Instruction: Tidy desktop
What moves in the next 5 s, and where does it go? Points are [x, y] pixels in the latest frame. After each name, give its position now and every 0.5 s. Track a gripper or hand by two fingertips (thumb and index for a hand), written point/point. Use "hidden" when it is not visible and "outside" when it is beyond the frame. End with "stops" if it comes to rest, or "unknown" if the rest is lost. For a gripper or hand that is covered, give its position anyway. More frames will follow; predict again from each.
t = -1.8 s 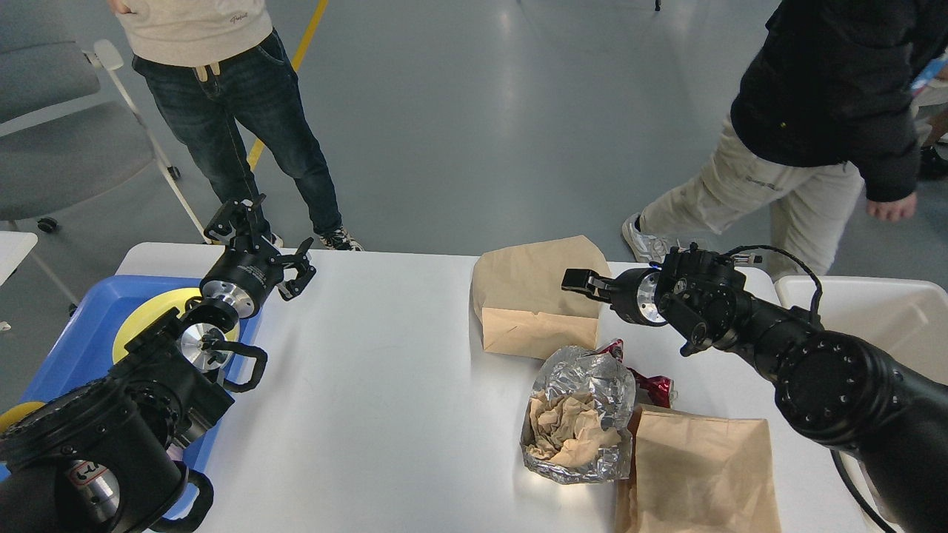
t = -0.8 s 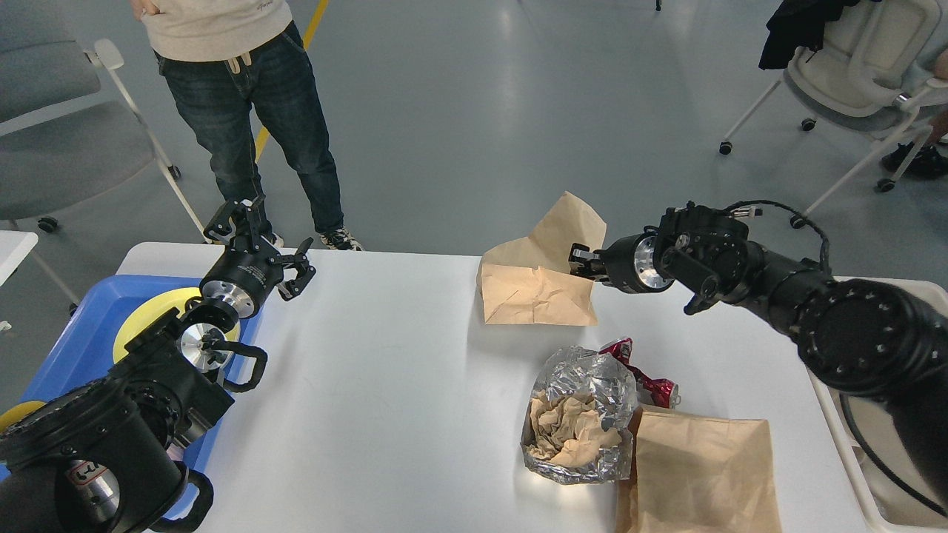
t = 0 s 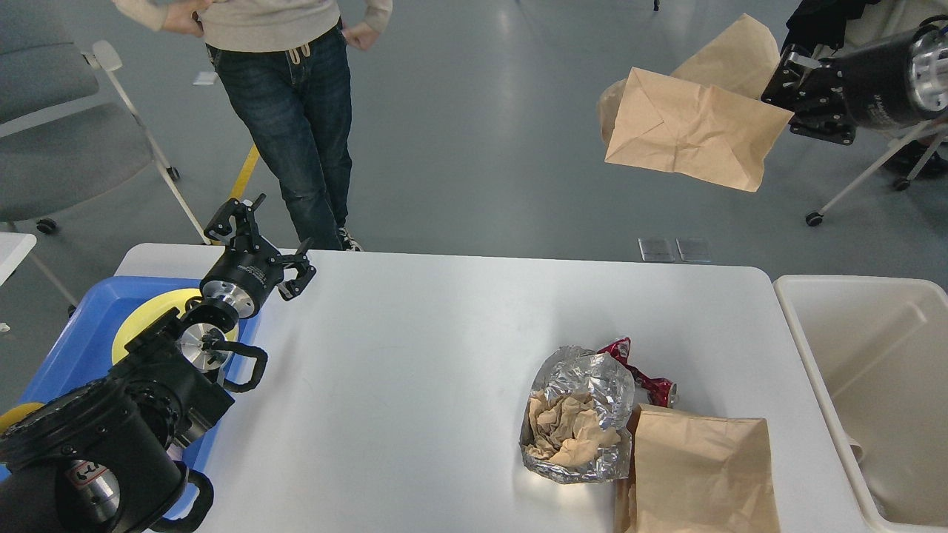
folded brown paper bag: [699, 113] [823, 263] [894, 389] [895, 443] [893, 450] stops
flat brown paper bag: [699, 474] [699, 474] [699, 474] [699, 474] [699, 474] [699, 474] [699, 474] [703, 475] [714, 478] [726, 481] [766, 403]
hand on the left: [203, 18]/[201, 34] [280, 151]/[269, 163] [347, 173]/[340, 186] [377, 154]/[370, 166] [443, 143]/[436, 156] [478, 178]/[471, 191] [462, 172]/[456, 182] [486, 135]/[480, 145] [455, 111]/[450, 122] [424, 88]/[420, 98] [415, 109]/[411, 119]
hand on the right: [345, 36]/[355, 47] [414, 69]/[424, 76] [457, 79]/[464, 87] [516, 96]/[522, 104] [567, 101]/[574, 109] [579, 108]/[585, 116] [607, 131]/[615, 141] [611, 139]/[618, 150] [577, 123]/[584, 135] [543, 107]/[550, 120] [541, 107]/[549, 118]
robot's right gripper: [745, 114]/[745, 114] [902, 265]/[902, 265] outside [906, 391]/outside [748, 297]/[810, 302] [718, 385]/[789, 394] [745, 405]/[820, 416] [739, 469]/[807, 483] [747, 497]/[773, 504] [780, 496]/[780, 496] [812, 449]/[812, 449]

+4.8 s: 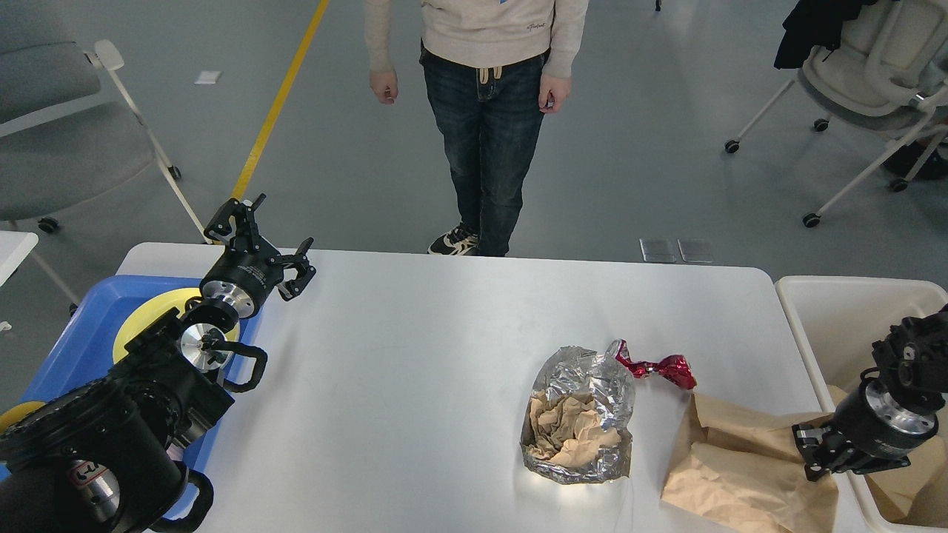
flat brown paper bag: [752, 468] [783, 324] [804, 202] [858, 185] [908, 321] [883, 388] stops
hand on the left: [396, 95]/[391, 104] [439, 126]/[434, 137] [409, 148]/[403, 160] [380, 162]/[374, 173] [407, 141]/[401, 154] [370, 179]/[359, 193] [410, 142]/[402, 155] [397, 130]/[386, 142] [475, 90]/[468, 101] stops
hand on the right: [541, 102]/[548, 113] [542, 114]/[549, 124] [517, 84]/[523, 93] [488, 50]/[493, 58] [482, 54]/[488, 62] [479, 50]/[485, 58] [490, 53]/[496, 61] [525, 48]/[528, 56] [546, 36]/[550, 43] stops
robot's right gripper: [805, 476]/[805, 476] [828, 359]/[828, 359] [847, 170]/[847, 170] outside [946, 337]/outside [908, 326]/outside [698, 206]/[755, 209] [649, 258]/[715, 258] [651, 255]/[719, 257] [622, 376]/[679, 383] [604, 408]/[625, 412]

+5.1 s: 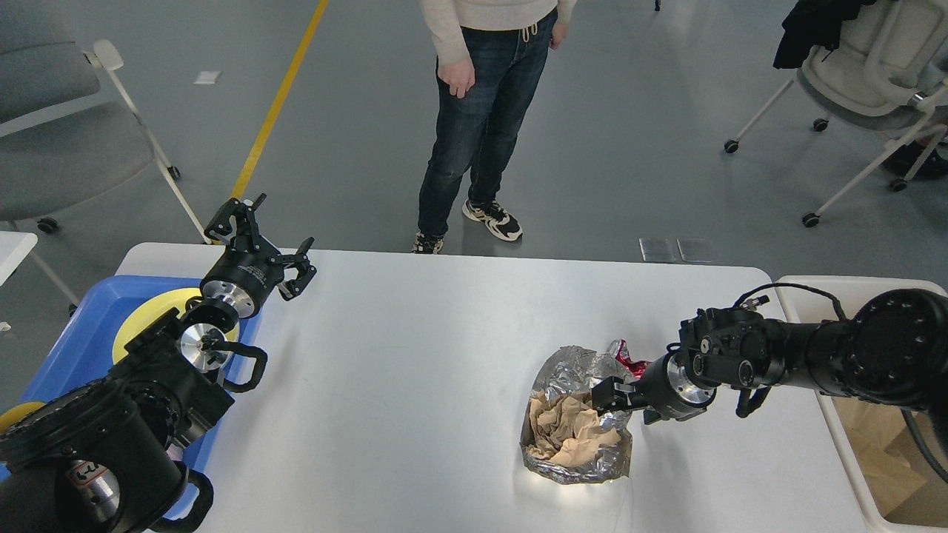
foil tray with crumpled paper: [578, 416] [579, 418] [639, 301] [716, 170] [826, 199] [902, 319] [909, 412] [904, 496] stops
robot's right gripper: [613, 414]/[613, 414] [611, 417]/[611, 417] [642, 366]/[642, 366] [740, 165]/[740, 165] [887, 191]/[887, 191] outside outside [874, 299]/[940, 321] [729, 238]/[789, 238] [662, 320]/[724, 328] [651, 236]/[719, 241]

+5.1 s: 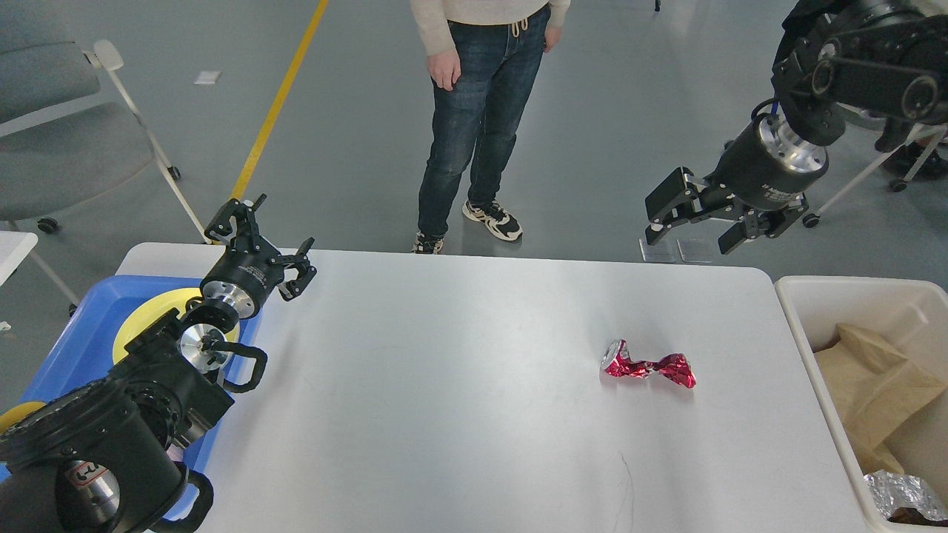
crushed red can: [650, 366] [650, 366] [650, 366] [650, 366] [643, 362] [635, 361] [651, 334] [683, 281] [758, 177] [877, 206] [939, 324]
hand on the left: [459, 76]/[452, 89] [459, 76]/[452, 89] [460, 76]/[453, 90] [461, 78]/[453, 91] [461, 78]/[453, 92] [461, 78]/[453, 92] [461, 78]/[453, 92] [461, 78]/[453, 92] [451, 78]/[444, 92] [430, 86]/[422, 100] [392, 100]/[386, 111]
hand on the right: [544, 44]/[548, 52] [544, 44]/[548, 52] [544, 44]/[549, 52] [546, 44]/[550, 52] [547, 45]/[551, 53] [546, 46]/[550, 53] [546, 46]/[550, 53] [547, 46]/[551, 53] [544, 49]/[548, 57] [533, 54]/[539, 62] [510, 65]/[518, 75]
robot's right gripper: [643, 245]/[709, 253] [626, 303]/[666, 338] [643, 326]/[669, 375] [647, 330]/[663, 379] [638, 346]/[646, 368] [641, 357]/[641, 357] [636, 351]/[636, 351] [700, 268]/[700, 268] [783, 133]/[783, 133] [928, 192]/[928, 192] outside

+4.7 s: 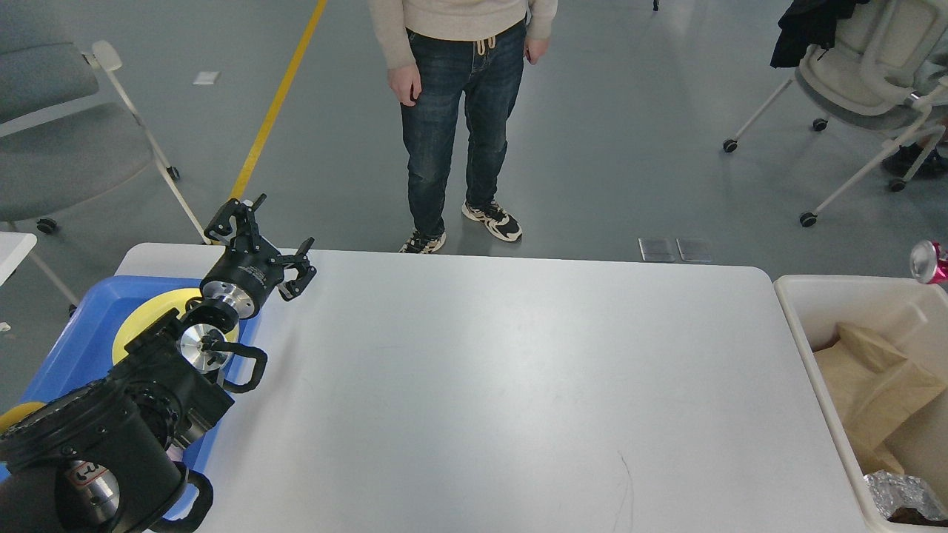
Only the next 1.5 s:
crushed red can: [933, 262] [930, 364] [871, 438] [871, 438]
hand on the left: [419, 92]/[412, 105] [367, 104]/[360, 115] [253, 107]/[242, 122] [24, 120]/[7, 135]
hand on the right: [527, 55]/[533, 64] [492, 77]/[500, 87] [427, 120]/[436, 131] [366, 166]/[375, 176]
robot's right gripper: outside outside outside [810, 152]/[782, 207]

